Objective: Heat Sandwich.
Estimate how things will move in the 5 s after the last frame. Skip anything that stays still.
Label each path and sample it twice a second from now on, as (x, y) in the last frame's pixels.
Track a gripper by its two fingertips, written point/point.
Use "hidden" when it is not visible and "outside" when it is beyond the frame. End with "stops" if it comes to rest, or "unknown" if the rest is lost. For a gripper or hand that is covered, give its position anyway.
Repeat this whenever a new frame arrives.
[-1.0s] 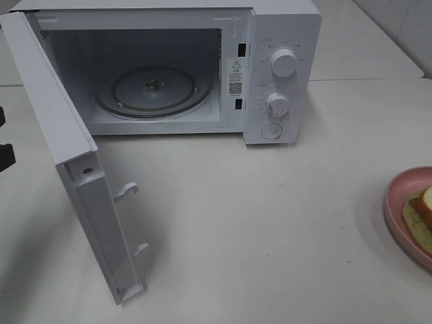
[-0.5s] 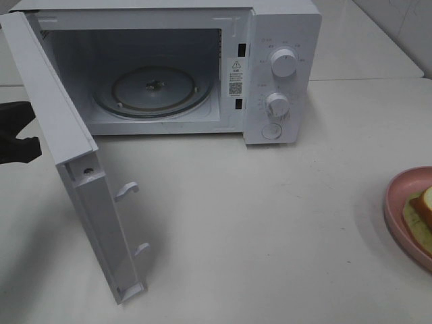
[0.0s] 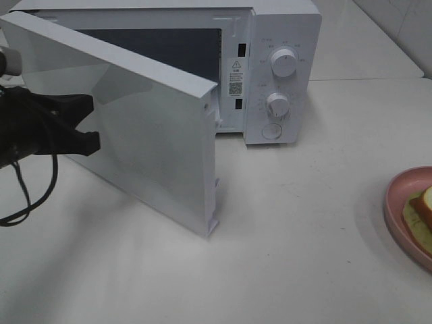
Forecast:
white microwave door: (117, 122) (134, 98) (138, 87) (138, 83) stops
black robot gripper: (91, 103)/(98, 141) (137, 88)/(154, 121) (171, 70)/(194, 97) (196, 69)/(221, 94) (201, 67)/(227, 91) (188, 97)/(200, 113) (158, 158)/(167, 189) outside outside outside outside

